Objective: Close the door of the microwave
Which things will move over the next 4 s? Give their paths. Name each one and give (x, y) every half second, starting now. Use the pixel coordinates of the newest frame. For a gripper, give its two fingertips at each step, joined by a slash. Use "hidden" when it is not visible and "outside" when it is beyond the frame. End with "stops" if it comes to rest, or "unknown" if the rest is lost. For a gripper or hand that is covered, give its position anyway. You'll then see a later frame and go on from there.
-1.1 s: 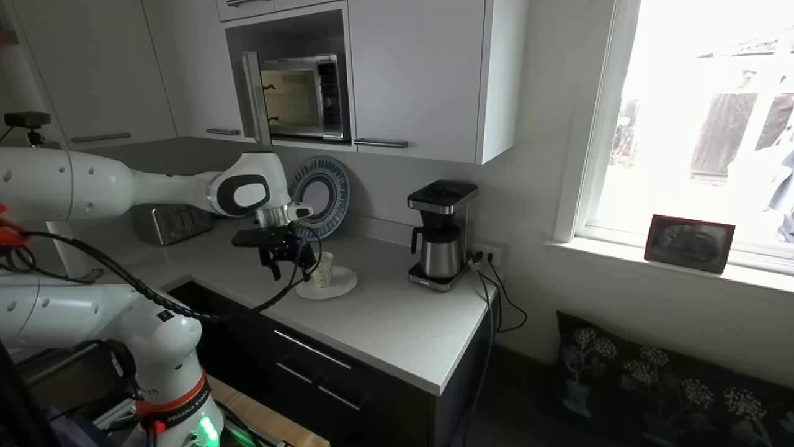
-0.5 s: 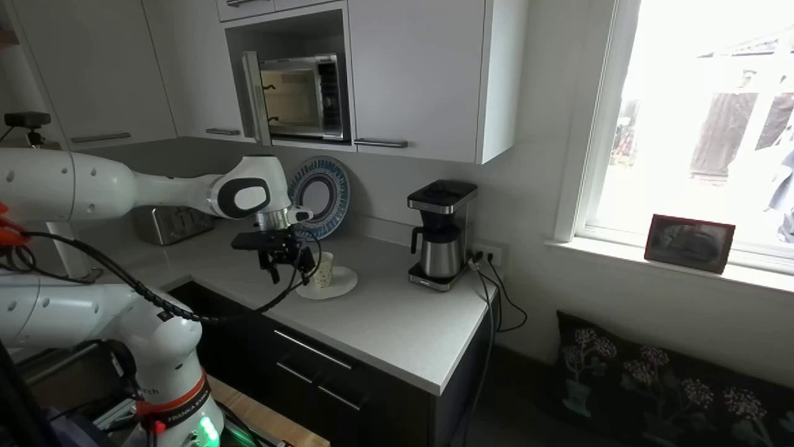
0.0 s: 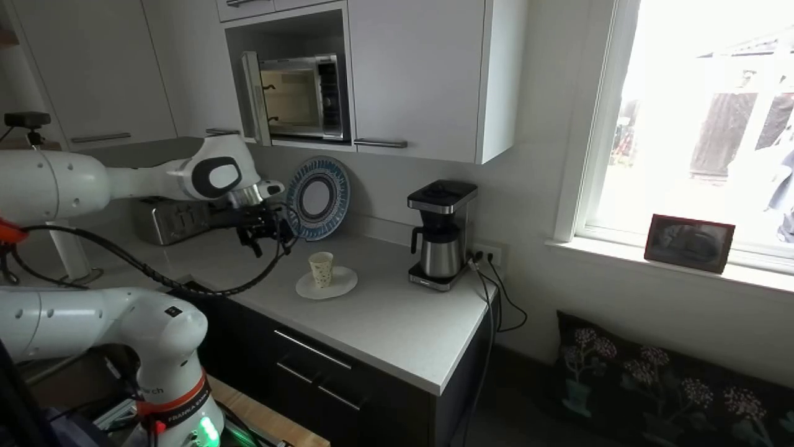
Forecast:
microwave door: (256, 98) (256, 98) (256, 98) (256, 98) (256, 98) (256, 98) (256, 98) (262, 98) (272, 97)
gripper: (290, 254)/(264, 257) (268, 236)/(243, 240) (265, 217)/(240, 223) (243, 160)/(220, 172) (234, 132)/(214, 145) (243, 131)/(223, 142) (258, 127)/(241, 134) (270, 121)/(254, 126) (292, 119)/(276, 124)

